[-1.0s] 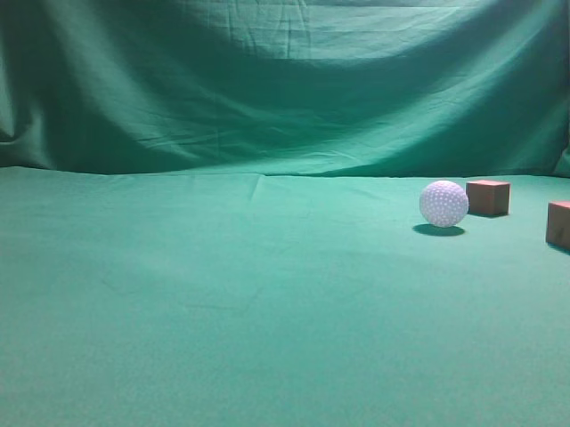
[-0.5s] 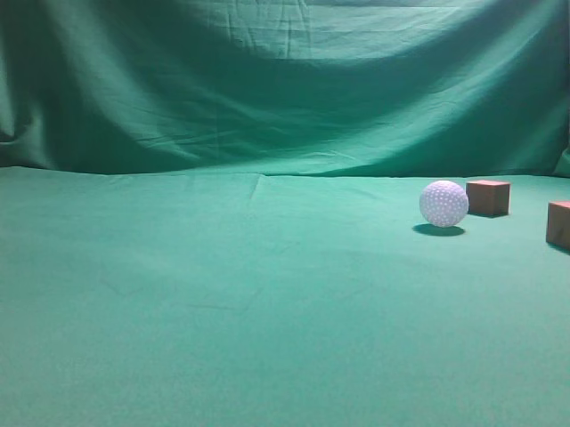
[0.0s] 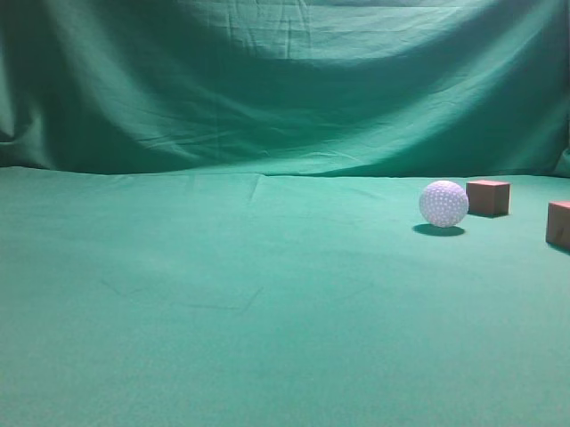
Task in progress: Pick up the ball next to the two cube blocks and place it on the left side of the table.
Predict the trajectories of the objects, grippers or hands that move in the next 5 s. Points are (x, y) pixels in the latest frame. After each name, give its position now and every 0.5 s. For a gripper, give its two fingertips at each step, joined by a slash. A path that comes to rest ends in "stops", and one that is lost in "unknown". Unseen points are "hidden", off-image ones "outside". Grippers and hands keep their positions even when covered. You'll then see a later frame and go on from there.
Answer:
white golf ball: (444, 204) (444, 204) (444, 204) (444, 204) (445, 204) (448, 203) (450, 203) (339, 168) (152, 111) (44, 173) (17, 193)
robot's right gripper: outside outside outside outside (559, 19)/(559, 19) (421, 132)/(482, 135) (411, 206)/(462, 205) (385, 164)/(413, 166) (126, 94)/(156, 103) outside/(26, 183) outside/(31, 198)

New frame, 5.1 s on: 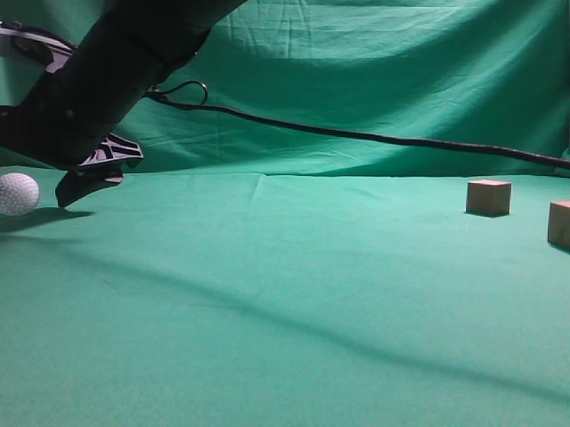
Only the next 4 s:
robot's right gripper: outside/(34, 197) outside outside outside stops

